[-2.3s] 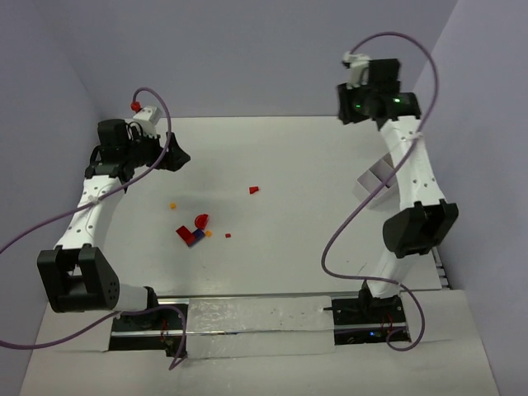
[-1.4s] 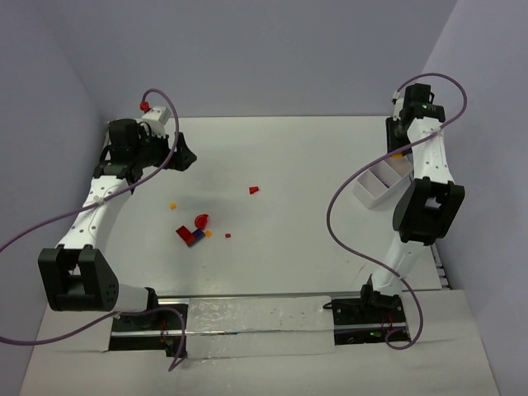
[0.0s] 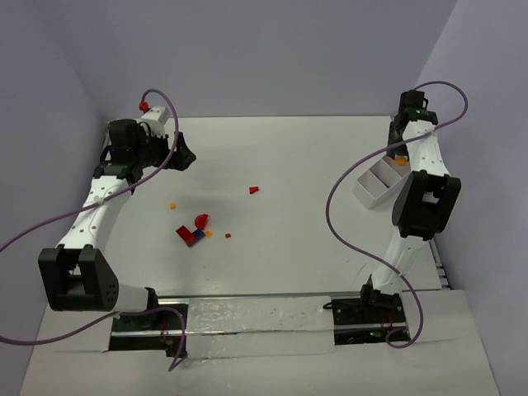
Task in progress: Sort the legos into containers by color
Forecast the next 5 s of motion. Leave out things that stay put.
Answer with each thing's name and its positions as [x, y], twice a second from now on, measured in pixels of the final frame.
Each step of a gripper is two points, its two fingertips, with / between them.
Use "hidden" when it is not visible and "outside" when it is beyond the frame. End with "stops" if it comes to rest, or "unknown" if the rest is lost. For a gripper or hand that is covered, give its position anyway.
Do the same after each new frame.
small orange lego piece: [208, 233] [208, 233] [208, 233] [208, 233] [208, 233] [209, 233] [210, 233] hidden [228, 202] [241, 194] [245, 192]
robot's left gripper: [172, 152]/[195, 156] [181, 159]/[199, 171] [206, 219]/[206, 242] [211, 220]/[206, 238] [213, 223]/[209, 235] [210, 226]/[207, 236] [212, 226]/[208, 236] [212, 228]/[210, 232] [231, 195]/[231, 199] [239, 189]/[240, 193] [243, 190]/[244, 193]
robot's right gripper: [395, 158]/[408, 159] [382, 155]/[407, 157] [356, 147]/[384, 148] [345, 157]/[371, 157] [344, 162]/[370, 162] [344, 162]/[369, 163] [343, 165]/[369, 165] [331, 173]/[353, 176] [284, 182]/[298, 185] [251, 178]/[260, 184] [240, 184]/[245, 189]

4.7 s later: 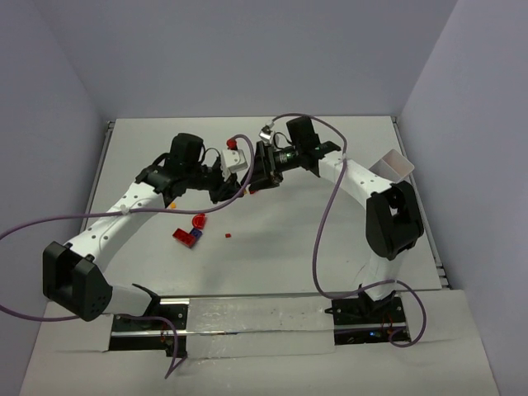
robot's left gripper: [243, 191]/[244, 194] [242, 189]/[244, 192] [243, 189]/[244, 192] [238, 175]/[249, 198] [211, 164]/[229, 183] [207, 169]/[226, 183] [204, 168]/[225, 180] [204, 167]/[225, 179] [204, 167]/[225, 179] [171, 166]/[194, 173] [162, 199]/[173, 208]
robot's right gripper: [241, 183]/[249, 188] [240, 185]/[245, 190] [242, 189]/[244, 191] [243, 192]/[243, 192] [323, 149]/[323, 149] [386, 150]/[386, 150] [396, 152]/[396, 152] [400, 157]/[403, 155] [396, 160]/[405, 154] [368, 154]/[390, 140] [329, 151]/[353, 137]

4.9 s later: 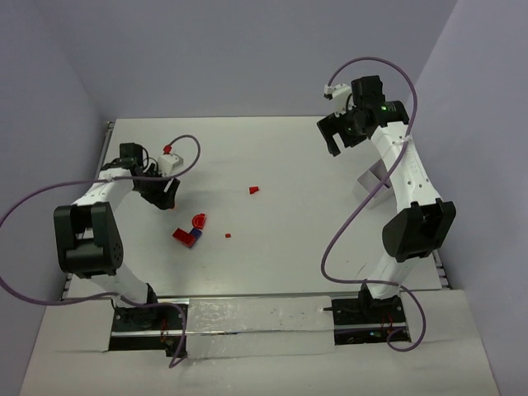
small orange lego piece: [172, 205] [172, 205] hidden hidden [216, 185] [217, 185] [219, 186] hidden hidden hidden hidden
robot's left gripper: [161, 197]/[174, 206] [170, 198]/[175, 208] [174, 203]/[175, 206] [184, 182]/[185, 184] [214, 175]/[215, 175] [219, 180]/[219, 178] [221, 182]/[221, 180] [223, 183]/[223, 181] [224, 186]/[223, 178] [194, 154]/[205, 146] [184, 155]/[209, 158]
robot's right gripper: [331, 151]/[355, 136] [328, 155]/[353, 142] [328, 156]/[353, 143] [301, 169]/[322, 162] [253, 182]/[268, 160] [225, 177]/[236, 158] [219, 186]/[226, 172] [217, 191]/[223, 180] [219, 186]/[221, 183] [254, 188]/[256, 185] [370, 159]/[375, 158]

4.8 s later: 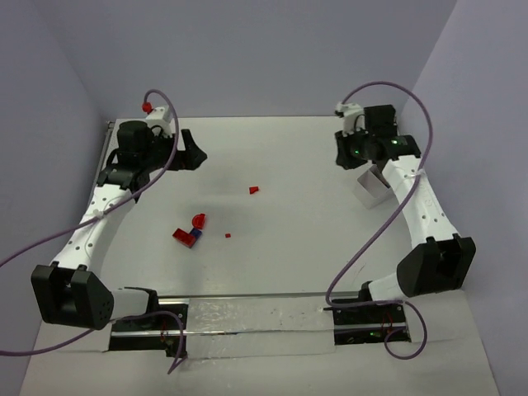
robot's left gripper: [182, 154]/[206, 155] [180, 156]/[207, 158] [180, 157]/[207, 159] [178, 156]/[205, 159] [179, 189]/[192, 207] [181, 222]/[175, 245] [190, 225]/[181, 244] [191, 234]/[184, 247] [191, 234]/[187, 243] [223, 204]/[222, 215] [236, 209]/[235, 220]
robot's right gripper: [337, 162]/[341, 160] [392, 158]/[397, 157] [397, 159]/[402, 159] [392, 160]/[406, 158] [366, 154]/[394, 149] [332, 161]/[358, 154] [331, 166]/[356, 159] [331, 167]/[356, 160] [323, 168]/[347, 163] [273, 175]/[288, 174] [248, 190]/[260, 188]

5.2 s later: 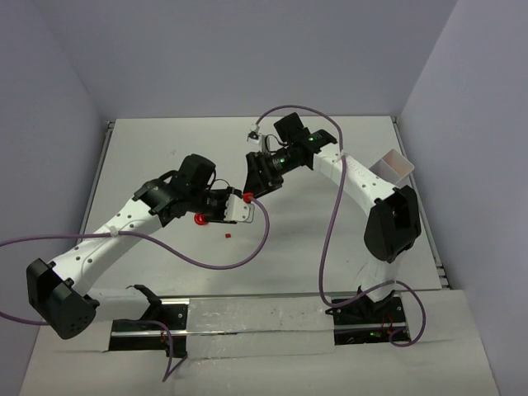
large red lego brick: hidden hidden hidden hidden [211, 189] [211, 184] [208, 179] [205, 177] [204, 172] [210, 168] [221, 169]
small red wedge lego: hidden hidden hidden hidden [257, 191] [257, 191] [259, 192] [263, 195] stops
robot's left gripper: [237, 206]/[236, 217] [237, 207]/[235, 218] [237, 207]/[236, 217] [214, 189]/[217, 198] [214, 182]/[217, 190] [213, 180]/[216, 187] [213, 169]/[216, 176] [211, 172]/[215, 179] [206, 165]/[210, 172] [212, 162]/[217, 167] [222, 163]/[227, 168]
robot's right gripper: [242, 199]/[252, 197] [240, 206]/[241, 206] [241, 203]/[249, 202] [251, 158]/[269, 148] [242, 183]/[252, 164] [235, 185]/[244, 167] [236, 184]/[239, 177] [242, 189]/[245, 182] [287, 170]/[290, 161] [370, 167]/[372, 156] [405, 160]/[404, 149]

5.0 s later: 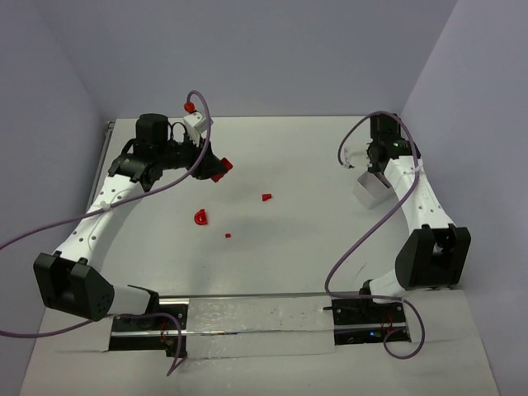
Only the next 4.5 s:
large red lego brick: [221, 169] [222, 169] [222, 169] [222, 169] [221, 170] [218, 171] [217, 175] [210, 153] [211, 148] [214, 147]
robot's left gripper: [222, 163]/[227, 168] [223, 162]/[228, 167] [223, 163]/[228, 167] [223, 163]/[228, 167] [223, 163]/[228, 167] [220, 164]/[224, 168] [222, 172]/[223, 172] [212, 149]/[210, 145] [209, 141]/[208, 136] [216, 143]/[215, 138]
robot's right gripper: [405, 160]/[404, 149] [406, 167]/[402, 157] [399, 171]/[395, 162] [396, 172]/[392, 163] [398, 183]/[388, 159] [364, 121]/[370, 91] [286, 166]/[299, 152] [257, 148]/[267, 145] [224, 147]/[232, 154] [213, 150]/[221, 156]

